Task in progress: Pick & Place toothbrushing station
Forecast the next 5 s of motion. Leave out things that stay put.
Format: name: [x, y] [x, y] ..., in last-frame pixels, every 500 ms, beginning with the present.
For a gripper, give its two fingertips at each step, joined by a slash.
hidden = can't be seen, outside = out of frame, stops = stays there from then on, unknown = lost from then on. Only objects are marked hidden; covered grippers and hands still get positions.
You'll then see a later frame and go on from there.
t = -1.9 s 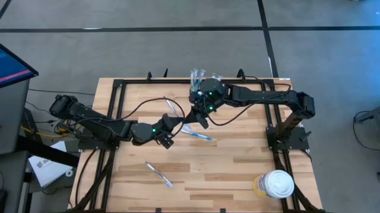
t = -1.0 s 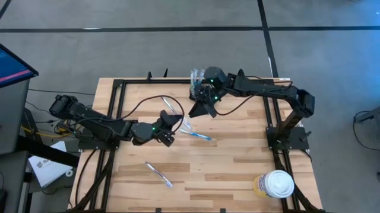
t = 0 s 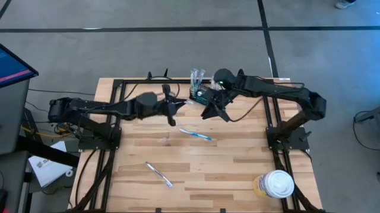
wrapped pink toothbrush: [182, 101] [189, 91] [190, 87] [191, 83] [192, 79] [192, 78] [192, 79] [194, 80] [194, 82] stops
robot's left gripper: [187, 101]/[187, 101] [192, 89]/[192, 90] [196, 80]/[196, 81] [196, 77]/[196, 77] [194, 74]/[194, 75] [193, 73]/[193, 73] [195, 75]/[196, 75] [196, 78]/[196, 78] [196, 81]/[196, 81] [196, 84]/[196, 84] [195, 83]/[197, 85]
robot's right gripper: [203, 118]/[202, 116] [209, 123]/[208, 122] [207, 122]/[207, 120] stops

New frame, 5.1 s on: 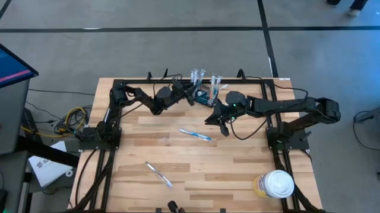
wrapped blue toothbrush: [196, 134] [196, 134] [196, 134] [196, 134] [196, 134] [196, 134] [196, 134] [196, 134] [197, 128] [199, 117] [200, 111]
robot's left gripper: [196, 83]/[198, 85] [194, 82]/[197, 86] [186, 84]/[189, 88] [181, 95]/[184, 100] [183, 102]/[185, 107] [184, 105]/[185, 110] [184, 106]/[185, 111] [184, 106]/[185, 111] [184, 106]/[185, 111] [184, 102]/[185, 107] [183, 100]/[184, 105]
robot's right gripper: [205, 124]/[205, 122] [205, 124]/[205, 122] [205, 125]/[205, 123] [205, 137]/[205, 135] [202, 140]/[202, 138] [204, 138]/[204, 135] [204, 141]/[205, 137] [205, 139]/[205, 138] [204, 134]/[204, 134] [209, 121]/[209, 121] [212, 113]/[212, 113]

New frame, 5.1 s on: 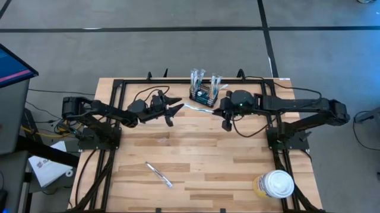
wrapped blue toothbrush: [201, 109] [201, 105] [198, 101] [195, 97] [194, 96] [194, 96] [195, 97] [195, 100] [195, 101] stops
robot's left gripper: [183, 99]/[184, 105] [182, 98]/[184, 103] [181, 97]/[183, 102] [185, 93]/[186, 99] [197, 93]/[198, 98] [199, 94]/[200, 99] [200, 98]/[200, 98] [200, 101]/[200, 101] [199, 104]/[199, 104] stops
robot's right gripper: [213, 112]/[213, 112] [213, 109]/[213, 109] [209, 105]/[209, 104] [206, 101]/[206, 101] [205, 101]/[205, 100] [205, 101]/[205, 100] [205, 102]/[205, 100] [205, 105]/[205, 102] [204, 102]/[204, 100] [203, 102]/[203, 99] [195, 102]/[195, 99]

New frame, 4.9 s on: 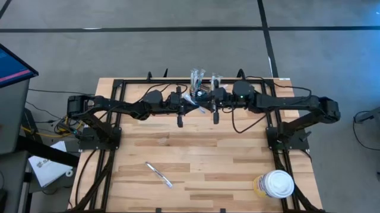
wrapped blue toothbrush: [194, 104] [194, 104] [195, 105] [195, 105] [196, 104] [206, 98] [216, 90] [216, 85] [213, 86] [212, 88] [212, 89]
robot's right gripper: [196, 103]/[196, 101] [195, 103]/[195, 100] [191, 107]/[191, 105] [191, 105]/[191, 104] [192, 105]/[192, 105] [203, 97]/[203, 97] [215, 88]/[215, 88] [216, 82]/[216, 82] [212, 82]/[212, 82] [210, 85]/[210, 85] [213, 90]/[213, 90]

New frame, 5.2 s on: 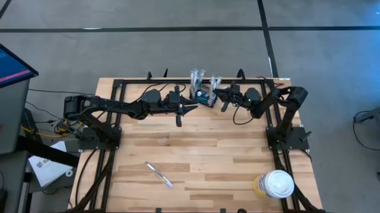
robot's left gripper: [198, 103]/[198, 106] [198, 103]/[198, 106] [198, 103]/[198, 106] [198, 103]/[198, 106] [198, 104]/[198, 106] [198, 104]/[198, 107] [198, 104]/[198, 107] [194, 124]/[194, 127] [176, 144]/[175, 147] [169, 164]/[167, 166] [158, 166]/[156, 170]
robot's right gripper: [213, 90]/[213, 90] [212, 91]/[212, 91] [211, 92]/[212, 90] [211, 92]/[214, 87] [211, 93]/[214, 88] [211, 94]/[214, 89] [221, 93]/[223, 88] [217, 107]/[219, 102] [214, 119]/[214, 114] [211, 122]/[211, 118] [211, 124]/[211, 120]

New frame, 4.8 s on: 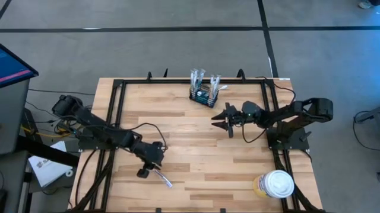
wrapped purple toothbrush: [159, 175] [159, 175] [159, 175] [159, 174] [164, 168] [179, 144] [188, 125] [193, 117] [199, 113] stops
robot's left gripper: [161, 167]/[160, 169] [156, 165]/[153, 171] [154, 165]/[150, 172] [154, 165]/[152, 169] [155, 165]/[155, 166] [172, 145]/[172, 145] [184, 127]/[184, 128] [190, 121]/[191, 121] [198, 115]/[198, 116] stops
robot's right gripper: [211, 123]/[211, 119] [211, 124]/[211, 120] [211, 125]/[211, 120] [211, 125]/[211, 121] [211, 125]/[211, 121] [211, 125]/[211, 121] [209, 123]/[209, 118] [203, 117]/[203, 112] [201, 115]/[201, 109] [202, 110]/[202, 106] [202, 107]/[202, 107]

